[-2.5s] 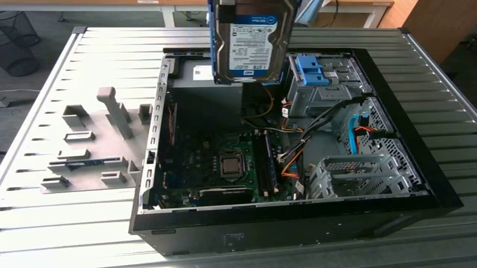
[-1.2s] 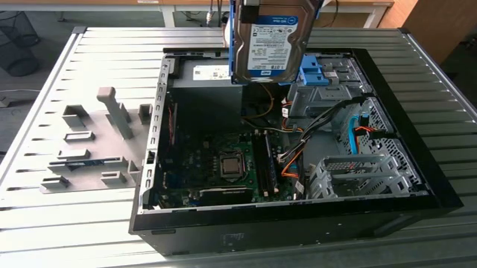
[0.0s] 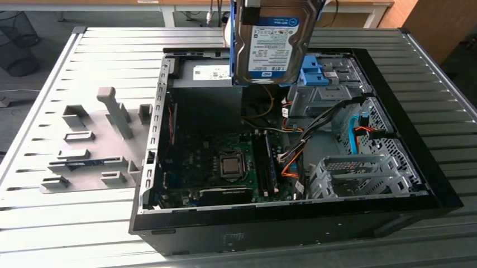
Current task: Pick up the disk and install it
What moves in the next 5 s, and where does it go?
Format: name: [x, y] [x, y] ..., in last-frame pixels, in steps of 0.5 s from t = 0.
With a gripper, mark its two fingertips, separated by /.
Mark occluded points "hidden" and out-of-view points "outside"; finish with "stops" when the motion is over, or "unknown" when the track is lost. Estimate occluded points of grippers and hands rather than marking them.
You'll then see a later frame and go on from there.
hard disk in blue caddy: [273, 37] [274, 42] [275, 47] [277, 53] [279, 58] [280, 62] [282, 67] [284, 70] [286, 71] [295, 72] [303, 74]
gripper: [252, 13]/[254, 24] [253, 17]/[255, 29] [254, 21]/[256, 34] [255, 28]/[258, 40] [257, 33]/[259, 46] [258, 37]/[260, 50] [258, 41]/[261, 54] [259, 44]/[262, 58] [260, 44]/[263, 58] [271, 44]/[274, 58] [281, 45]/[285, 59]

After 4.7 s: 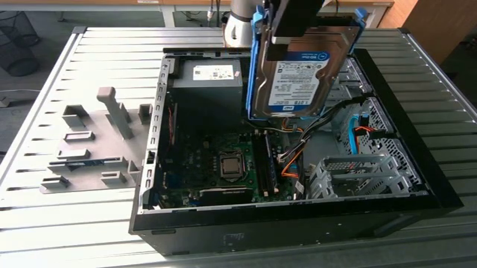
hard disk in blue caddy: [299, 72] [305, 75] [310, 78] [314, 82] [318, 86] [322, 90] [325, 94] [329, 97] [332, 101] [337, 103] [341, 105]
gripper: [275, 44]/[279, 58] [283, 46]/[287, 60] [286, 50]/[290, 64] [288, 55]/[292, 70] [292, 59]/[297, 74] [298, 62]/[303, 77] [301, 65]/[306, 80] [304, 69]/[309, 84] [307, 73]/[313, 88] [312, 73]/[318, 89] [315, 76]/[321, 91]

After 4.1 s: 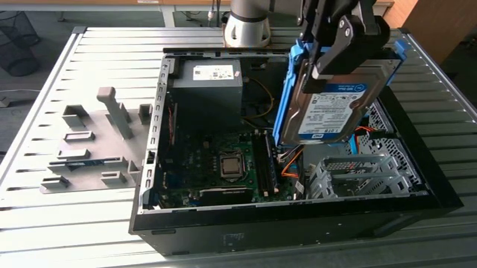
hard disk in blue caddy: [333, 101] [337, 104] [342, 106] [346, 108] [350, 111] [352, 112] [354, 114] [356, 115] [358, 117] [362, 119] [367, 121]
gripper: [309, 73]/[315, 88] [312, 73]/[318, 89] [316, 76]/[322, 92] [320, 79]/[327, 95] [327, 82]/[334, 98] [331, 85]/[338, 101] [332, 85]/[339, 101] [332, 86]/[340, 102] [334, 89]/[341, 105] [339, 89]/[347, 106] [345, 91]/[354, 107]

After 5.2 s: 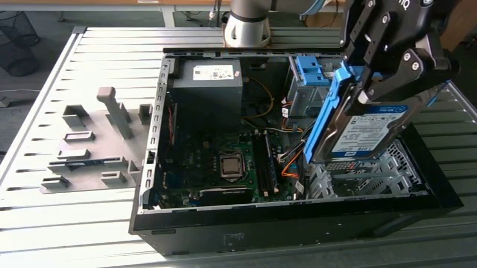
hard disk in blue caddy: [369, 121] [372, 123] [375, 125] [376, 126] [377, 127] [381, 128] [385, 129] [386, 130] [388, 130] stops
gripper: [347, 92]/[355, 109] [350, 96]/[359, 112] [354, 97]/[362, 113] [354, 98]/[363, 114] [356, 99]/[365, 115] [359, 100]/[368, 116] [365, 100]/[375, 116] [368, 100]/[377, 117] [368, 100]/[378, 117] stops

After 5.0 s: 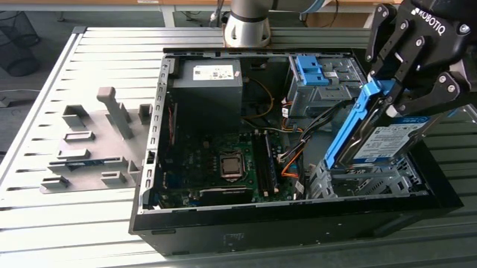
hard disk in blue caddy: [390, 132] [389, 132] [388, 132] [387, 133] [387, 134] [387, 135] [386, 136] [386, 137] stops
gripper: [371, 103]/[380, 119] [372, 104]/[381, 120] [370, 103]/[380, 119] [370, 104]/[378, 120] [369, 105]/[378, 122] [369, 106]/[378, 123] [369, 107]/[378, 124] [369, 108]/[377, 125] stops

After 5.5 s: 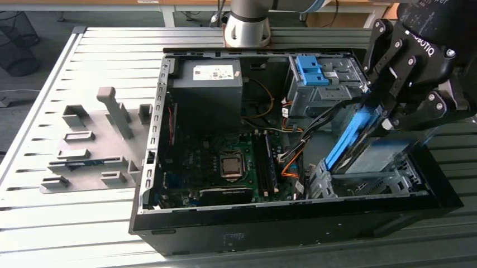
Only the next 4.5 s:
hard disk in blue caddy: [378, 150] [345, 182] stops
gripper: [368, 111]/[377, 128] [365, 113]/[375, 134] [362, 118]/[371, 138] [362, 130]/[364, 134] [360, 136]/[360, 136] [357, 140]/[357, 140] [355, 143]/[355, 144] [355, 143]/[355, 144] stops

